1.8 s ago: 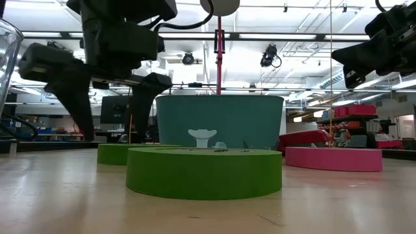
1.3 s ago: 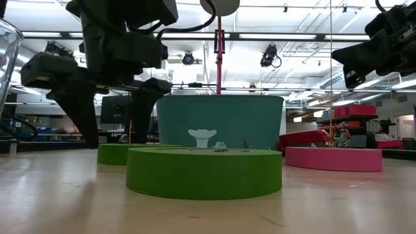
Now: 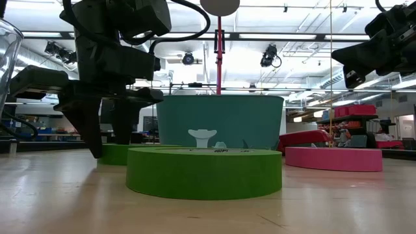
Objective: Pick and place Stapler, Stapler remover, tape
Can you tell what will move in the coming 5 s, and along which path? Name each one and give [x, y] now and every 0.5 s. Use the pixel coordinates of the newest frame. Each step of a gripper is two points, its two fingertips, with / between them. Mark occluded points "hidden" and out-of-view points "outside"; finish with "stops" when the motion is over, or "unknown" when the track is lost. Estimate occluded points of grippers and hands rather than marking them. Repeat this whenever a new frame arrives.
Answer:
green tape roll: [140, 155] [138, 155] [133, 151] [135, 104] [106, 68] [57, 39] [27, 21] hidden hidden hidden hidden
robot's left gripper: [127, 154]/[106, 156] [124, 154]/[109, 156] [118, 148]/[105, 149] [121, 105]/[109, 104] [104, 47]/[88, 40] [41, 19]/[17, 7] outside outside outside outside outside

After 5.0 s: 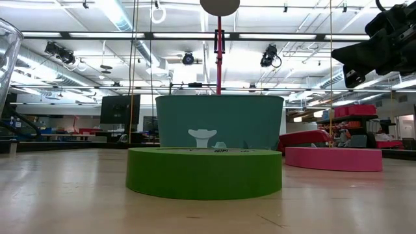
robot's left gripper: outside outside outside outside [42, 28]/outside [140, 31]/[119, 17] [151, 63]/[133, 53] [160, 87]/[143, 82] [174, 85]/[149, 89] [188, 93]/[167, 103] [182, 106]/[165, 114]

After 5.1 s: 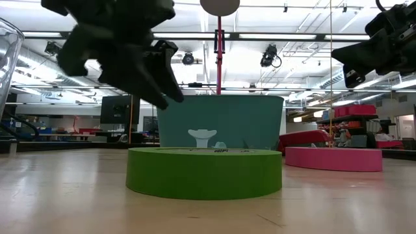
robot's left gripper: [183, 102]/[169, 108] [178, 103]/[173, 99] [168, 110]/[184, 89] [171, 115]/[189, 95] [178, 125]/[198, 104] [192, 90]/[200, 63] [198, 30]/[165, 27] [184, 15]/[153, 16] [164, 74]/[138, 82] [165, 120]/[140, 128] [190, 115]/[162, 126]

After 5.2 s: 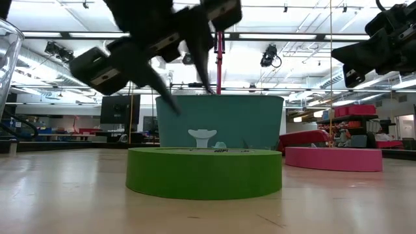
green tape roll: [204, 172] [204, 172] [204, 172] [204, 172] [204, 172] [204, 172] [204, 172] [204, 172] [201, 173] [197, 167] [209, 119]
robot's left gripper: [212, 99]/[184, 114] [238, 94]/[223, 98] [210, 94]/[221, 72] [166, 106]/[190, 81] [153, 110]/[183, 89] [155, 129]/[188, 116] [156, 152]/[189, 147] [154, 166]/[184, 165] [161, 166]/[178, 165] [163, 165]/[175, 165] [185, 131]/[196, 127]

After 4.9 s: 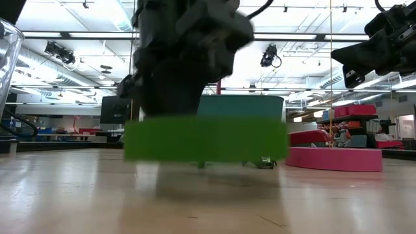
green tape roll: [206, 139] [220, 38] [190, 42] [121, 16] [47, 9] hidden hidden hidden hidden hidden hidden
robot's left gripper: [176, 147]/[187, 144] [197, 80]/[203, 75] [175, 79]/[179, 74] [124, 55]/[125, 49] [47, 46]/[41, 38] outside outside outside outside outside [31, 75]/outside

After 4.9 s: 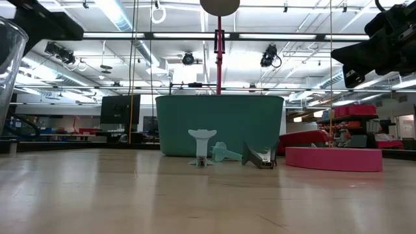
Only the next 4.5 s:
robot's left gripper: [17, 77]/outside [92, 70]/[60, 55] [156, 64]/[143, 46] [177, 73]/[167, 53] [178, 103]/[174, 86] [176, 113]/[176, 98] [176, 111]/[170, 98] [166, 115]/[183, 94] [178, 130]/[201, 110] [178, 141]/[202, 121]

